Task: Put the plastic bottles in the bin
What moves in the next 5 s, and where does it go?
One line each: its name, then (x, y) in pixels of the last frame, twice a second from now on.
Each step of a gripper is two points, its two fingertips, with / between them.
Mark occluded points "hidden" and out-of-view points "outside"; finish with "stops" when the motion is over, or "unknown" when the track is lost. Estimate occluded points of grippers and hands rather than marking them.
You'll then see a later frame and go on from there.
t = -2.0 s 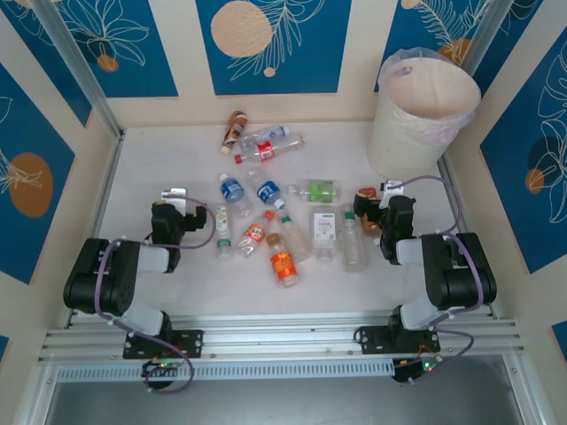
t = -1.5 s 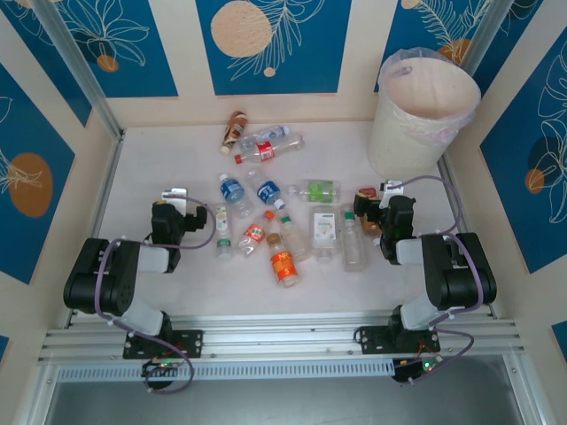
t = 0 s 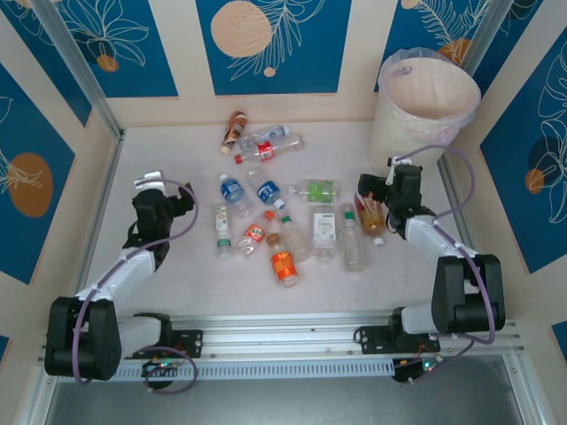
amber bottle with red and gold label: (370, 214) (371, 215) (371, 215) (382, 170) (396, 114) (410, 57) (408, 50) hidden (396, 104) (393, 104) hidden
white bin with plastic liner: (421, 115) (421, 115) (421, 115) (421, 116) (421, 116) (421, 117) (421, 117) (418, 120) (410, 128) stops
robot's left gripper: (150, 194)/(182, 186) (153, 204)/(182, 192) (153, 209)/(182, 196) (161, 207)/(188, 194) (166, 204)/(192, 190) (167, 207)/(193, 194) (168, 210)/(194, 196) (169, 211)/(194, 197) (169, 212)/(194, 197) (170, 216)/(195, 201) (177, 221)/(200, 204)
robot's right gripper: (367, 178)/(398, 182) (355, 199)/(383, 202) (358, 203)/(381, 204) (366, 184)/(386, 186) (387, 104)/(410, 105) (412, 26)/(439, 29) (406, 30)/(429, 33) (403, 71)/(423, 75) (389, 91)/(408, 96) (383, 90)/(401, 97) (378, 90)/(402, 101)

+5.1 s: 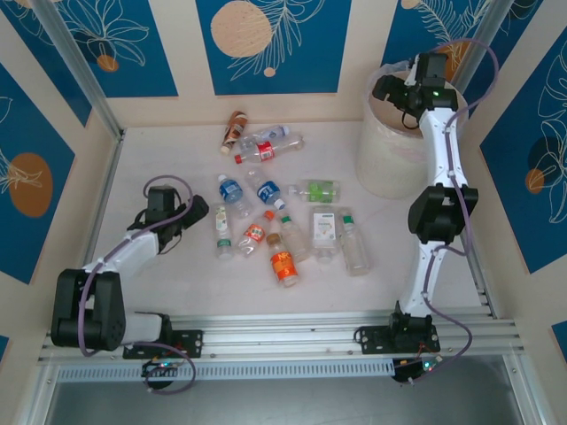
slim bottle with white and green label: (222, 231) (222, 231) (222, 231) (222, 231) (239, 220) (255, 208) (269, 199) (269, 199) (312, 174) (385, 123) (429, 92)
robot's left gripper: (177, 223)/(201, 206) (196, 234)/(224, 224) (203, 234)/(233, 228) (214, 229)/(233, 226) (216, 217)/(231, 217) (258, 199)/(268, 209) (266, 199)/(276, 211) (266, 198)/(278, 212) (227, 186)/(258, 194) (199, 198)/(231, 193) (195, 199)/(226, 192)
robot's right gripper: (380, 89)/(404, 100) (396, 88)/(426, 101) (378, 146)/(401, 159) (360, 159)/(384, 167) (341, 165)/(365, 173) (287, 175)/(303, 181) (271, 185)/(292, 190) (273, 189)/(285, 191) (317, 159)/(334, 159) (392, 107)/(410, 112) (434, 88)/(448, 99)

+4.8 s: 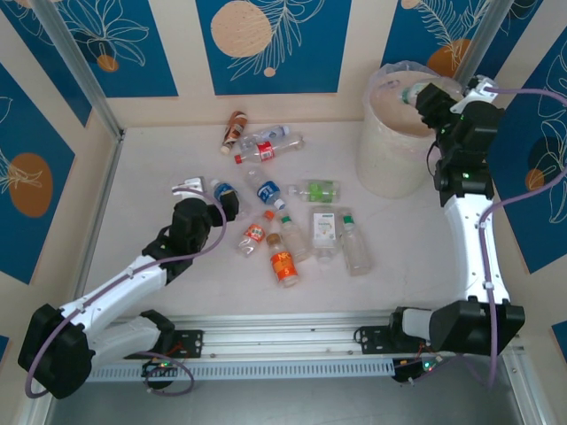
clear bottle with orange cap: (254, 235) (254, 235) (254, 235) (254, 235) (254, 235) (254, 235) (255, 235) (255, 234) (265, 214) (280, 197) (292, 190)
robot's left gripper: (197, 199)/(228, 193) (192, 203)/(223, 194) (193, 211)/(222, 202) (196, 216)/(226, 208) (205, 221)/(234, 216) (224, 225)/(251, 227) (240, 235)/(262, 245) (241, 239)/(256, 246) (243, 227)/(258, 234) (273, 206)/(286, 213) (286, 198)/(298, 206)
robot's right gripper: (431, 86)/(447, 96) (426, 94)/(440, 105) (409, 105)/(425, 115) (401, 102)/(424, 116) (401, 91)/(429, 106) (364, 143)/(391, 152) (359, 164)/(386, 175) (358, 165)/(385, 175) (352, 166)/(379, 177) (320, 167)/(338, 178) (297, 171)/(311, 182)

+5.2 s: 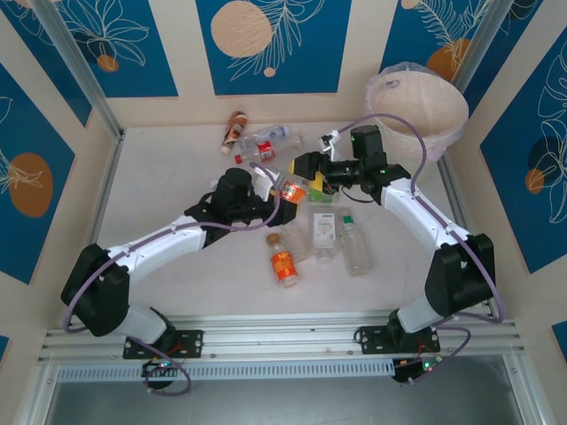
clear bottle with orange cap: (294, 189) (297, 190) (332, 158) (370, 124) (403, 95) hidden hidden hidden hidden hidden hidden
robot's left gripper: (287, 199)/(299, 207) (287, 200)/(300, 208) (277, 198)/(299, 210) (249, 198)/(277, 205) (240, 198)/(269, 204) (237, 200)/(266, 205) (236, 202)/(265, 206) (229, 204)/(259, 206) (220, 208)/(248, 205) (217, 211)/(246, 206) (215, 215)/(244, 207)
robot's right gripper: (289, 171)/(302, 180) (290, 180)/(299, 185) (313, 170)/(323, 176) (363, 140)/(376, 146) (405, 72)/(423, 77) (418, 82)/(436, 89) (429, 110)/(447, 114) (424, 104)/(455, 112) (415, 98)/(449, 109) (388, 110)/(422, 121) (313, 169)/(340, 158)

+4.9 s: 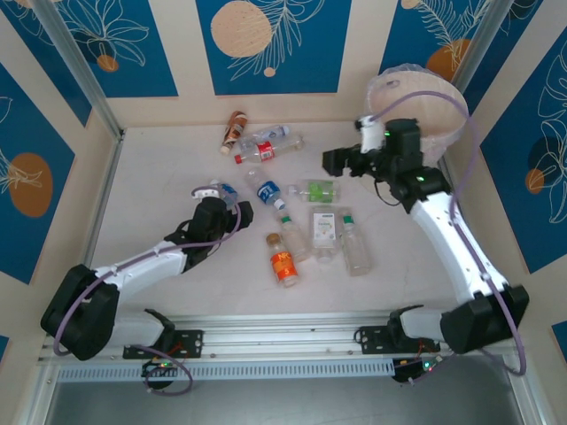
bottle with lime green label: (315, 190) (315, 190) (315, 190) (315, 189) (315, 188) (327, 170) (343, 145) (359, 120) (414, 76) hidden hidden
robot's left gripper: (216, 213)/(244, 206) (211, 216)/(239, 206) (205, 217)/(233, 207) (198, 222)/(225, 209) (197, 222)/(224, 209) (200, 223)/(226, 209) (198, 219)/(224, 208) (218, 205)/(244, 204) (225, 203)/(250, 202) (227, 205)/(251, 202) (229, 207)/(252, 202)
robot's right gripper: (326, 154)/(356, 147) (308, 196)/(325, 176) (309, 197)/(316, 174) (307, 202)/(310, 182) (305, 196)/(307, 183) (306, 179)/(309, 164) (310, 156)/(318, 141) (342, 119)/(357, 109) (400, 73)/(420, 73) (416, 85)/(436, 86) (448, 92)/(466, 95)

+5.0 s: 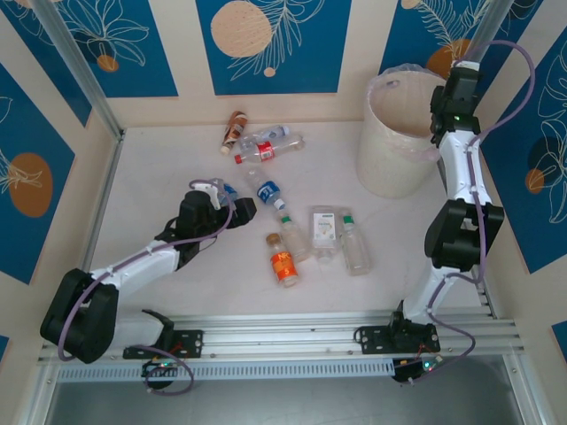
tall clear bottle with green neck band: (353, 244) (353, 244) (353, 244) (353, 244) (353, 244) (353, 244) (352, 244) (352, 242) (356, 227) (367, 189) (382, 142)
orange-label bottle with brown cap: (282, 261) (282, 261) (282, 261) (282, 261) (282, 261) (280, 261) (269, 264) (255, 268) (245, 270) (234, 271) (221, 272)
robot's left gripper: (229, 207)/(252, 202) (226, 211)/(250, 205) (224, 212)/(248, 206) (223, 211)/(248, 204) (213, 215)/(239, 204) (208, 217)/(234, 204) (208, 220)/(234, 207) (209, 221)/(234, 206) (223, 235)/(243, 217) (219, 241)/(243, 225) (211, 246)/(238, 233)
robot's right gripper: (446, 93)/(465, 96) (432, 97)/(460, 102) (426, 92)/(462, 102) (391, 119)/(424, 129) (354, 181)/(381, 187) (346, 208)/(364, 210) (340, 223)/(357, 223) (340, 223)/(354, 223) (349, 203)/(361, 202) (356, 169)/(370, 170) (367, 132)/(380, 135)

